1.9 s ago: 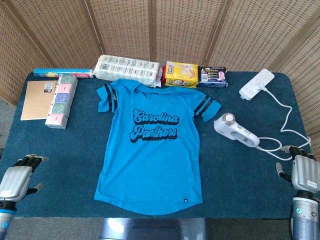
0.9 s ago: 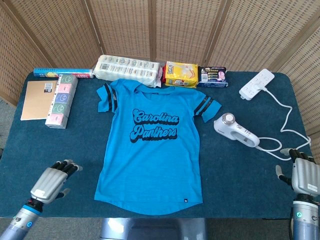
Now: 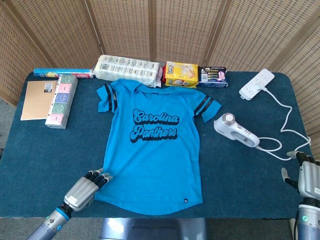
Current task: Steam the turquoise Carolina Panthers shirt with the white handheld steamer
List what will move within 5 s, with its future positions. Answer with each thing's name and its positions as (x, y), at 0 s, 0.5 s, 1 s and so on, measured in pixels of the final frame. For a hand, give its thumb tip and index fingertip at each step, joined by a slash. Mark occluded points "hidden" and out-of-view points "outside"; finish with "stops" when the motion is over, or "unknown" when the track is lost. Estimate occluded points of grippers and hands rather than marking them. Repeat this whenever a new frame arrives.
left robot hand: (93, 199)/(111, 178) (96, 197)/(114, 176) (103, 192)/(121, 173) (108, 187)/(124, 170) (110, 186)/(120, 179) (109, 187)/(113, 186) (110, 186)/(112, 187) (108, 184)/(109, 185) stops
right robot hand: (283, 169)/(287, 154) (284, 170)/(288, 155) (287, 170)/(291, 156) (288, 170)/(293, 156) (289, 170)/(294, 156) (290, 170)/(294, 156) (287, 168)/(292, 153) (274, 158)/(278, 141) (253, 148)/(257, 129) (240, 141)/(243, 120) (239, 139)/(242, 119)

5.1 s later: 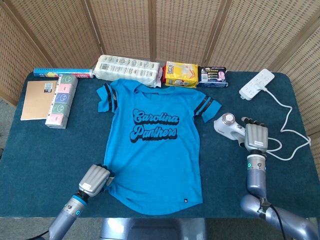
white handheld steamer: (234, 131) (234, 131) (234, 130) (233, 128) (226, 124) (210, 122) (194, 122) (177, 129) (181, 129) (196, 123) (212, 116)
right robot hand: (239, 139)/(242, 119) (239, 138)/(242, 119) (239, 135)/(241, 121) (238, 132)/(239, 121) (232, 128)/(233, 116) (218, 126)/(218, 115) (203, 126)/(202, 115) (185, 133)/(182, 120) (186, 133)/(184, 121) (200, 128)/(198, 115) (216, 121)/(215, 109)

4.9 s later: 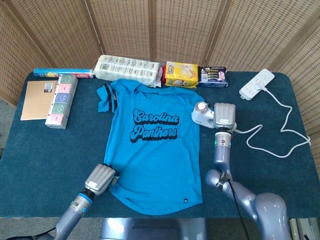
white handheld steamer: (211, 118) (213, 112) (204, 114) (192, 120) (204, 120) (211, 119) (196, 129) (179, 142) (175, 145) (181, 139) (182, 136)
right robot hand: (215, 122)/(214, 110) (217, 117)/(217, 105) (209, 118)/(209, 106) (197, 124)/(195, 112) (206, 124)/(204, 112) (212, 124)/(211, 112) (199, 133)/(197, 121) (182, 146)/(178, 134) (177, 149)/(173, 138) (183, 144)/(180, 133) (184, 141)/(181, 129)

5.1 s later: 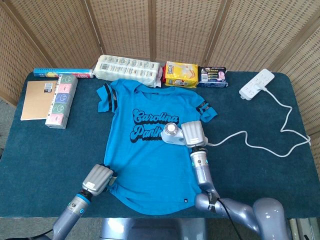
white handheld steamer: (182, 136) (170, 145) (173, 143) (190, 130) (190, 130) (173, 140) (164, 154) (166, 158) (178, 150) (179, 148) (172, 151)
right robot hand: (184, 140)/(181, 129) (173, 149)/(169, 137) (175, 148)/(171, 136) (192, 136)/(189, 124) (192, 134)/(189, 123) (175, 145)/(171, 134) (167, 158)/(161, 148) (169, 161)/(164, 151) (182, 155)/(177, 144) (182, 152)/(177, 142) (174, 155)/(169, 144)

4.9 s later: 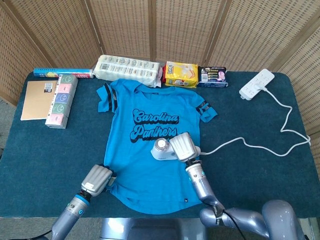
white handheld steamer: (174, 151) (168, 151) (172, 150) (176, 149) (171, 150) (169, 152) (177, 150) (194, 142) (218, 129) (227, 130) (226, 133)
right robot hand: (175, 155)/(170, 143) (168, 155)/(163, 145) (173, 155)/(168, 144) (176, 154)/(171, 143) (170, 155)/(165, 145) (168, 157)/(162, 147) (176, 155)/(171, 145) (193, 147)/(189, 136) (217, 135)/(214, 123) (225, 136)/(223, 124) (223, 137)/(222, 125)

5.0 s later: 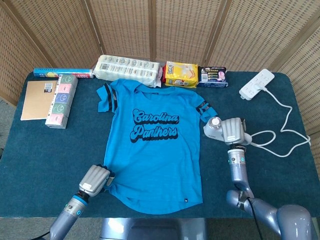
left robot hand: (107, 184)/(108, 185) (107, 184)/(108, 185) (107, 184)/(108, 185) (107, 184)/(108, 185) (109, 184)/(109, 185) (109, 184)/(109, 185) (109, 184)/(109, 185) (108, 185)/(109, 185) (102, 191)/(108, 182) (90, 192)/(100, 168) (58, 188)/(65, 161)
right robot hand: (223, 137)/(222, 125) (225, 137)/(227, 115) (226, 138)/(226, 107) (229, 139)/(230, 107) (233, 140)/(234, 107) (234, 140)/(236, 110) (234, 141)/(236, 111) (233, 141)/(235, 111) (237, 142)/(240, 111) (244, 144)/(248, 114) (253, 152)/(256, 128)

